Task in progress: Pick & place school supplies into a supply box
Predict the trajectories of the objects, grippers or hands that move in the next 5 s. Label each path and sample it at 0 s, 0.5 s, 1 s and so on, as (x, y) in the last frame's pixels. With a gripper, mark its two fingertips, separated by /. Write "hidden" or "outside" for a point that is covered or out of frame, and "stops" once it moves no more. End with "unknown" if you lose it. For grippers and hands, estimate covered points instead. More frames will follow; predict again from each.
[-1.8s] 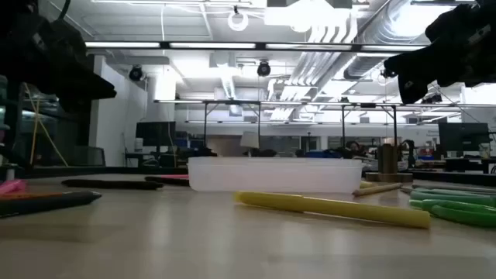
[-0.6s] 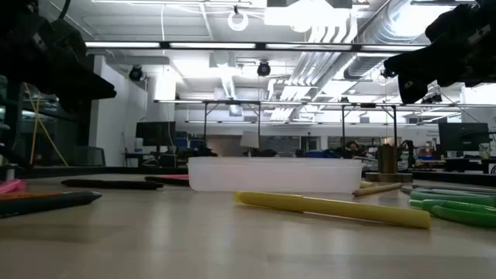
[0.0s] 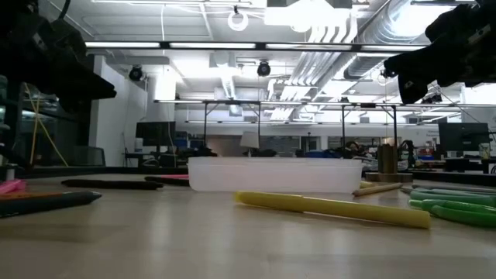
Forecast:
robot's right gripper: (385, 63)/(385, 63) (385, 63)/(385, 63) (385, 63)/(385, 63) (385, 58)/(385, 58) (379, 62)/(379, 62) (376, 48)/(376, 48) (360, 23)/(360, 23) (329, 40)/(329, 40) (330, 90)/(330, 90) (350, 117)/(350, 117) (351, 119)/(351, 119)

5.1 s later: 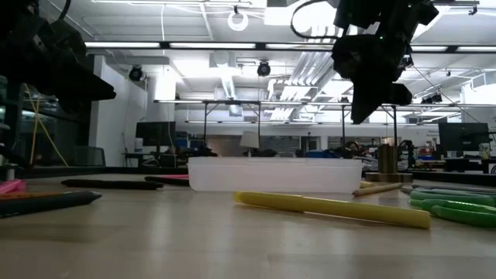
robot's right gripper: (351, 123)/(352, 123) (345, 145)/(350, 149) (346, 158)/(351, 160) (345, 157)/(350, 160) (327, 149)/(332, 153) (326, 145)/(333, 151) (330, 131)/(338, 136) (334, 130)/(342, 136) (335, 130)/(342, 136) (338, 131)/(346, 137) (346, 136)/(354, 140)

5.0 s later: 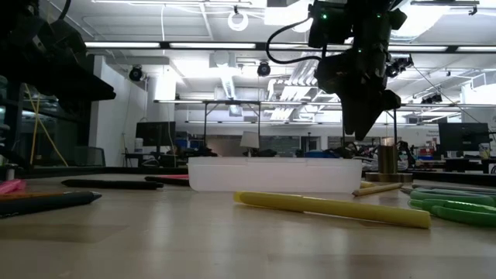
yellow pen: (354, 183) (354, 183) (354, 183) (354, 183) (354, 183) (354, 183) (354, 183) (354, 183) (360, 181) (367, 177) (371, 169)
robot's right gripper: (346, 136)/(354, 140) (356, 146)/(363, 150) (345, 145)/(357, 150) (346, 151)/(360, 155) (340, 156)/(354, 161) (342, 171)/(355, 174) (343, 194)/(356, 193) (349, 194)/(357, 192) (355, 193)/(359, 193) (355, 184)/(356, 184) (362, 171)/(364, 171)

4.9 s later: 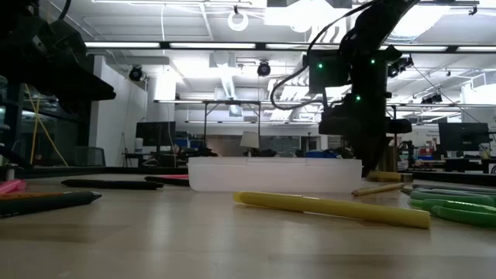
yellow pen: (374, 175) (357, 145) (340, 114) (325, 90) (309, 70) (298, 53) hidden hidden hidden hidden hidden
robot's right gripper: (364, 176)/(365, 175) (352, 138)/(354, 139) (333, 102)/(334, 102) (320, 92)/(322, 93) (303, 71)/(304, 73) (290, 43)/(290, 45) (283, 19)/(284, 21) outside outside outside outside

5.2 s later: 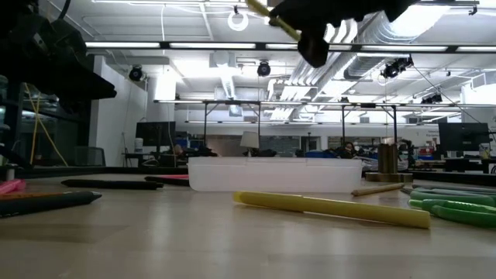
yellow pen: (275, 19) (254, 26) hidden hidden hidden hidden hidden (266, 39) (281, 82) (300, 109) (293, 83)
robot's right gripper: (268, 17)/(268, 21) (248, 21)/(248, 25) outside outside outside outside outside (257, 21)/(257, 24) (275, 83)/(275, 86) (297, 113)/(297, 115) (289, 82)/(289, 84)

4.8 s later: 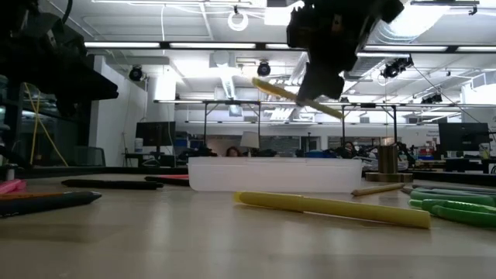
yellow pen: (298, 98) (286, 59) (281, 73) (280, 90) (279, 107) (280, 107) (284, 133) (285, 140) (284, 156) (280, 160) hidden
robot's right gripper: (295, 99)/(295, 101) (286, 61)/(286, 63) (282, 76)/(282, 77) (281, 109)/(281, 110) (279, 109)/(280, 110) (280, 109)/(280, 110) (285, 139)/(285, 139) (285, 140)/(285, 141) (286, 161)/(286, 162) (280, 164)/(280, 164) (283, 179)/(283, 179)

